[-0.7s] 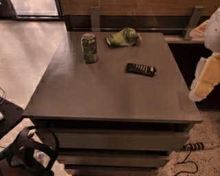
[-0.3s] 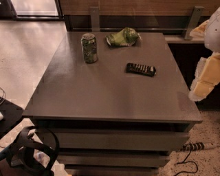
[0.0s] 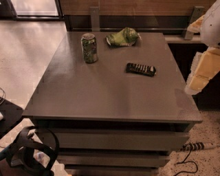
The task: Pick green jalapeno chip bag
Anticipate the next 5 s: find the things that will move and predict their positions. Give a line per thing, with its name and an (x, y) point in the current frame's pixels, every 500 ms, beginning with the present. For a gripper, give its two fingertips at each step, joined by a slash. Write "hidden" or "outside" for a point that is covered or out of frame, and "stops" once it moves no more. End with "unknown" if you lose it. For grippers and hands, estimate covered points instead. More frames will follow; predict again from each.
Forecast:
white robot gripper with yellow fingers: (190, 92)/(188, 29) (173, 69)/(177, 12) (163, 58)/(170, 7) (156, 54)/(165, 8) (149, 50)/(161, 9) (137, 46)/(150, 9) (130, 46)/(143, 13) (126, 46)/(138, 17) (121, 47)/(134, 20) (117, 47)/(130, 23) (117, 47)/(125, 28)

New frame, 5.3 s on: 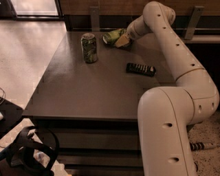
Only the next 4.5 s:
green jalapeno chip bag: (119, 37) (119, 36) (119, 35) (119, 35) (119, 35) (119, 35) (119, 35) (119, 29) (119, 23) (120, 18)
white robot gripper with yellow fingers: (117, 46)/(122, 31) (118, 43)/(120, 36) (118, 42)/(119, 38) (119, 42)/(119, 38) (119, 42)/(119, 37) (119, 42)/(119, 37) (119, 42)/(119, 37) (119, 36)/(119, 31) (119, 30)/(119, 25) (120, 24)/(120, 20)

